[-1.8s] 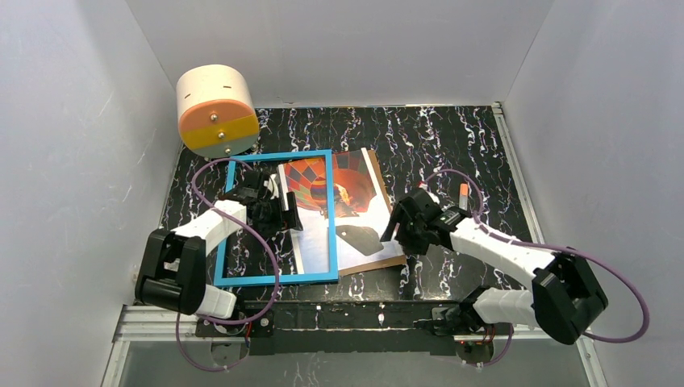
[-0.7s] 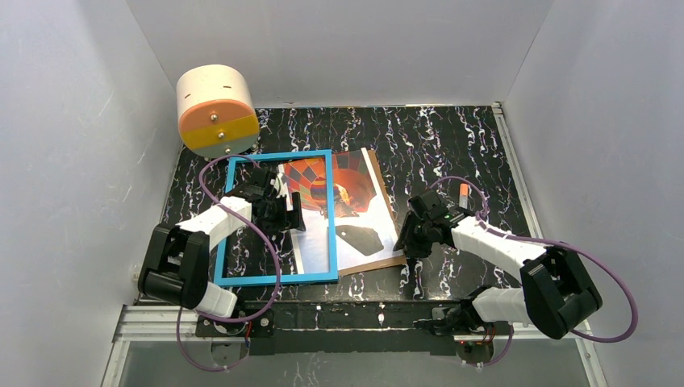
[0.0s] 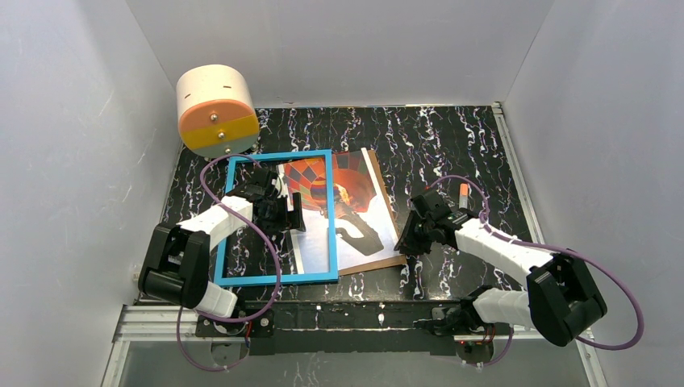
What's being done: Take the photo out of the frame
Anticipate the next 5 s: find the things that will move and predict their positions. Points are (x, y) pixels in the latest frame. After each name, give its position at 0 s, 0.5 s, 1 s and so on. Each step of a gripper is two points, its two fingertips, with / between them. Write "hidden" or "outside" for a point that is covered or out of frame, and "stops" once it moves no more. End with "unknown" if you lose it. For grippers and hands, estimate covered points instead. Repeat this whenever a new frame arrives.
robot's left gripper: (283, 233)/(306, 229) (283, 233)/(306, 230) (282, 233)/(305, 229) (272, 233)/(297, 229) (266, 226)/(292, 221) (273, 232)/(298, 228) stops
robot's right gripper: (395, 248)/(400, 250) (392, 249)/(397, 251) (389, 247)/(391, 248) (384, 251)/(387, 253) (378, 251)/(381, 253) (374, 243)/(379, 246) (375, 252)/(385, 256) (369, 246)/(379, 250) (390, 236)/(409, 245) (392, 233)/(416, 251) (384, 245)/(404, 259)

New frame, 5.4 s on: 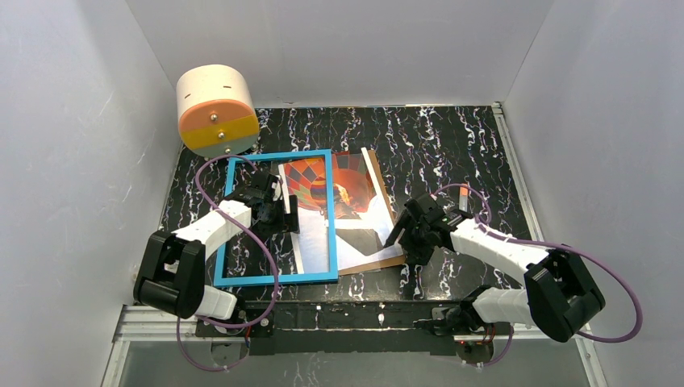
robot's right gripper: (386, 245)/(407, 260) (389, 242)/(405, 254) (391, 245)/(404, 256) (392, 246)/(404, 255) (395, 246)/(404, 254) (396, 246)/(402, 251) (394, 244)/(400, 249) (389, 242)/(396, 249) (384, 232)/(391, 237) (382, 234)/(387, 237) (382, 235)/(383, 236)

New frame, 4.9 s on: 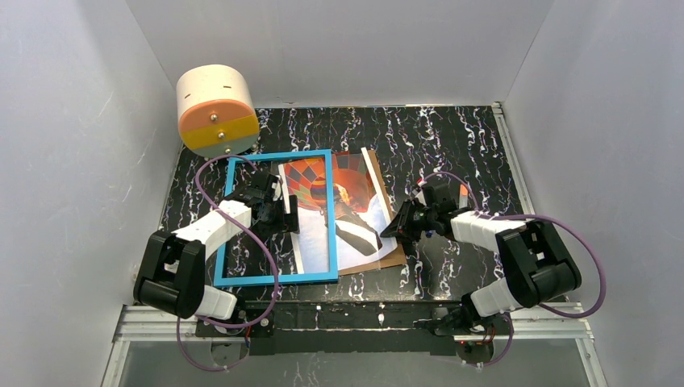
hot-air balloon photo: (337, 210) (337, 210) (349, 206) (351, 207) (352, 208) (352, 208) (362, 204) (403, 170) (419, 156) (389, 176) (336, 170)
robot's left gripper: (274, 235)/(299, 231) (274, 235)/(299, 231) (274, 235)/(299, 231) (274, 235)/(299, 231) (274, 235)/(299, 231) (273, 236)/(298, 232) (273, 236)/(298, 232) (273, 236)/(298, 232) (270, 232)/(297, 228) (264, 223)/(292, 218) (253, 219)/(282, 213)
robot's right gripper: (381, 234)/(384, 236) (383, 236)/(383, 236) (397, 222)/(397, 222) (388, 230)/(395, 234) (387, 212)/(392, 216) (387, 215)/(388, 216) (396, 211)/(396, 211) (427, 178)/(427, 178) (439, 154)/(439, 154) (384, 167)/(384, 167) (359, 167)/(359, 167)

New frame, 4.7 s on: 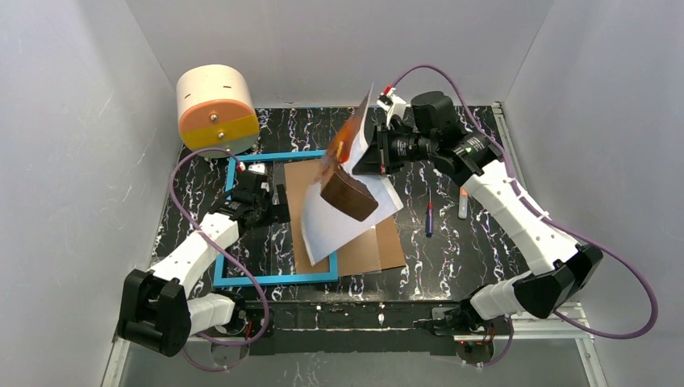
hot-air balloon photo: (344, 181) (339, 177) (357, 211) (349, 222) (348, 225) (342, 220) (340, 213) stops
robot's left gripper: (258, 221)/(287, 215) (251, 220)/(280, 214) (251, 220)/(281, 214) (259, 220)/(288, 215) (277, 228)/(303, 224) (278, 228)/(304, 224) (273, 225)/(300, 221) stops
robot's right gripper: (354, 170)/(354, 170) (373, 199)/(373, 199) (385, 213)/(385, 213) (384, 229)/(389, 235) (385, 245)/(390, 251) (377, 236)/(377, 236) (373, 230)/(373, 230) (377, 228)/(383, 233) (383, 232)/(385, 234) (387, 230)/(388, 231) (387, 226)/(394, 231)

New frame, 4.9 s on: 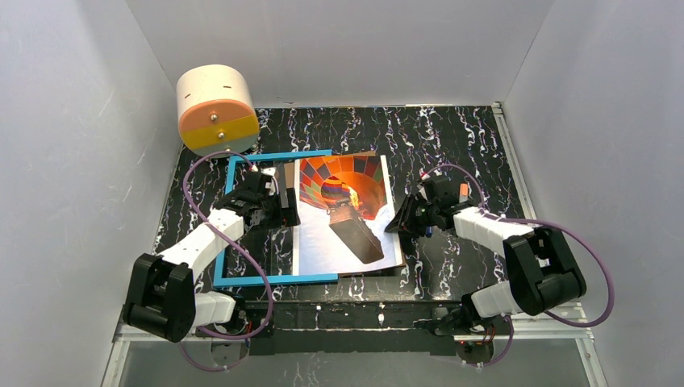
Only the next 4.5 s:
robot's left gripper: (273, 225)/(300, 221) (273, 225)/(300, 221) (273, 223)/(300, 219) (292, 232)/(316, 227) (286, 230)/(311, 223) (254, 183)/(285, 175) (233, 168)/(267, 158) (239, 177)/(273, 171) (228, 175)/(261, 166) (209, 173)/(242, 160)
robot's right gripper: (386, 228)/(393, 232) (389, 205)/(402, 212) (383, 198)/(405, 207) (383, 222)/(406, 234) (381, 213)/(404, 224) (407, 164)/(437, 170) (428, 152)/(461, 159) (420, 167)/(451, 175) (433, 161)/(463, 173) (426, 144)/(456, 151)

